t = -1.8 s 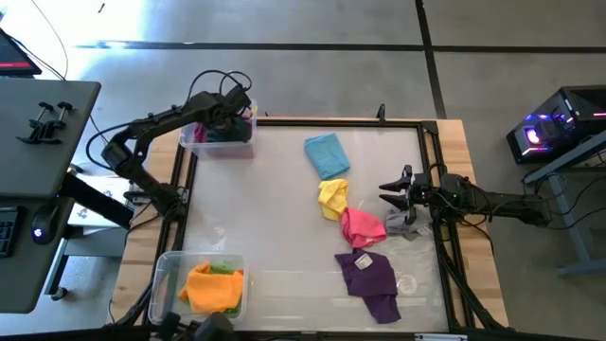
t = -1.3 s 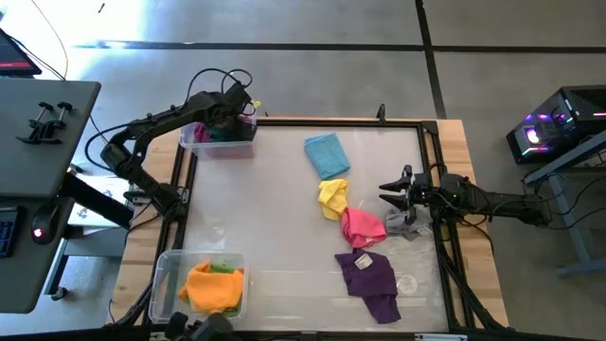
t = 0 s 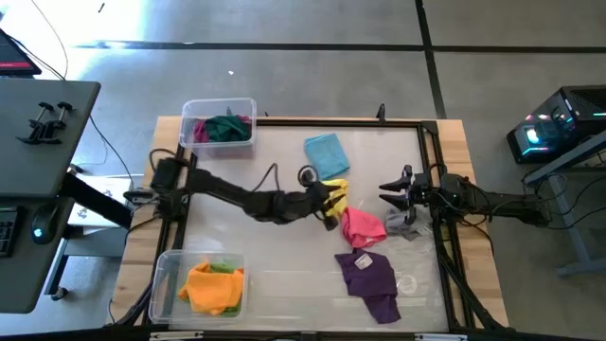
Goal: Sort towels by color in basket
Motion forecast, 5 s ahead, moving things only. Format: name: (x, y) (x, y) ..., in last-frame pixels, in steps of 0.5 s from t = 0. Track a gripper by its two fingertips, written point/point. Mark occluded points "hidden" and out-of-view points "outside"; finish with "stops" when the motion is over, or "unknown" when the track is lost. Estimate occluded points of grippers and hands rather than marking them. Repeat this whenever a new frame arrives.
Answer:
light blue towel: (327, 155) (327, 155) (327, 155) (330, 159) (333, 163) (329, 175) (291, 216) (254, 258) (207, 279) (193, 290) (199, 287)
robot's left gripper: (342, 185)/(345, 191) (328, 156)/(332, 160) (326, 160)/(329, 165) (325, 172)/(326, 175) (330, 179)/(330, 179) (339, 173)/(339, 173) (315, 218)/(315, 219) (253, 259)/(253, 259) (199, 288)/(199, 288) (207, 267)/(207, 267) (195, 275)/(203, 280)

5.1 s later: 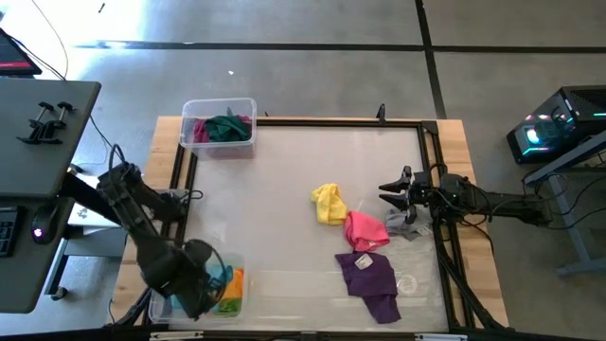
yellow towel: (329, 205) (329, 205) (329, 205) (329, 205) (329, 205) (329, 205) (330, 206) (329, 212) (323, 229) (281, 254) (239, 278)
robot's left gripper: (190, 277)/(198, 282) (207, 282)/(211, 284) (248, 263)/(249, 265) (304, 235)/(305, 237) (339, 216)/(340, 219) (340, 201)/(342, 211) (330, 201)/(332, 214) (332, 217)/(332, 218) (327, 228)/(327, 229) (272, 246)/(273, 247) (236, 278)/(238, 279)

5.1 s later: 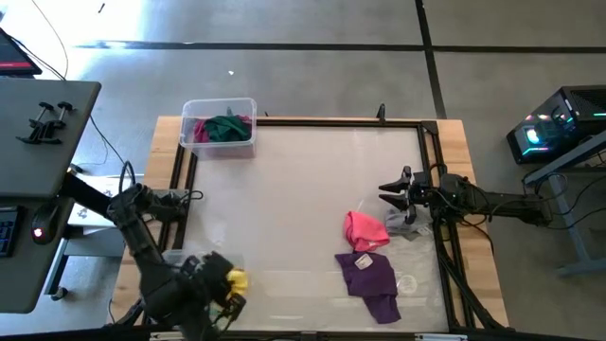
yellow towel: (230, 283) (226, 284) (222, 286) stops
robot's left gripper: (232, 280)/(233, 281) (216, 273)/(218, 273) (219, 276)/(226, 279) (209, 269)/(222, 275) (211, 275)/(214, 276) (219, 282)/(219, 282) (218, 283)/(218, 283) (229, 265)/(229, 265) (280, 223)/(280, 223) (350, 228)/(350, 228) (365, 217)/(364, 225)

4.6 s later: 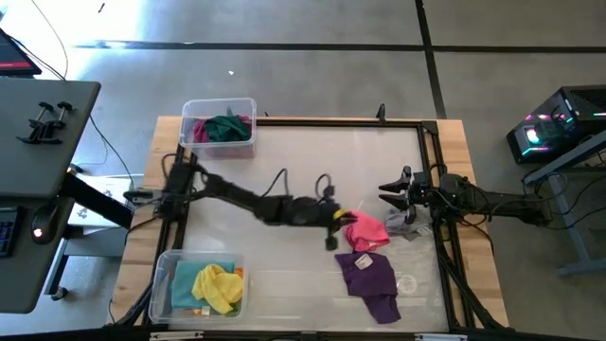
pink towel: (365, 231) (365, 231) (366, 232) (365, 230) (349, 217) (320, 224) (278, 259) (252, 270) (225, 282) (213, 288) (211, 288)
robot's left gripper: (358, 220)/(358, 222) (365, 215)/(365, 224) (366, 214)/(367, 223) (353, 217)/(354, 226) (336, 213)/(336, 214) (318, 205)/(318, 206) (263, 255)/(263, 255) (198, 276)/(198, 276) (205, 277)/(206, 277) (193, 281)/(202, 287) (229, 252)/(235, 259)

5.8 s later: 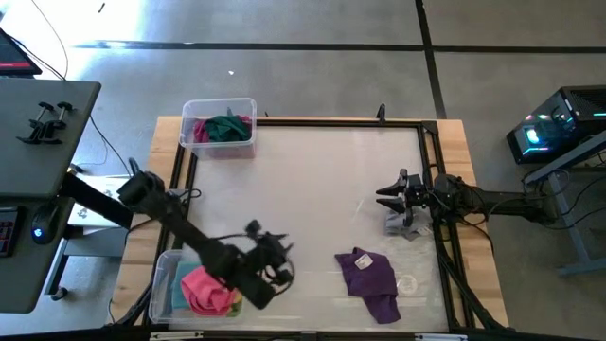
robot's left gripper: (288, 234)/(293, 241) (334, 224)/(335, 229) (344, 220)/(344, 223) stops
robot's right gripper: (376, 201)/(376, 193) (377, 203)/(376, 195) (379, 210)/(377, 202) (382, 217)/(378, 209) (383, 215)/(380, 204) (387, 215)/(384, 205) (381, 214)/(381, 204) (388, 216)/(390, 205) (392, 223)/(395, 212) (401, 222)/(405, 211) (395, 228)/(398, 219)

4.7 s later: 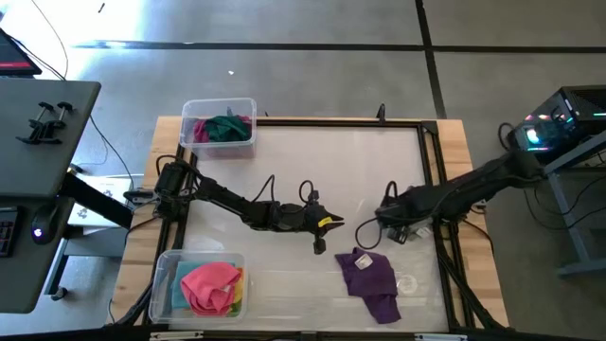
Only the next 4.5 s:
gray towel: (406, 224) (400, 224) (364, 210) (359, 201) (354, 203) (352, 207) (352, 211) (352, 213) (343, 215) (332, 217)
robot's left gripper: (344, 221)/(345, 224) (344, 224)/(344, 227) (345, 227)/(345, 230) (343, 208)/(344, 210) (341, 211)/(344, 219) (342, 210)/(345, 226) (345, 212)/(346, 228) (347, 209)/(347, 224) (350, 207)/(349, 222) (344, 222)/(344, 222)
robot's right gripper: (400, 224)/(404, 214) (389, 228)/(390, 223) (360, 216)/(360, 216) (356, 205)/(356, 204) (351, 207)/(351, 207) (351, 217)/(351, 217) (351, 216)/(351, 216) (350, 216)/(350, 215) (343, 218)/(343, 218) (345, 217)/(344, 209)

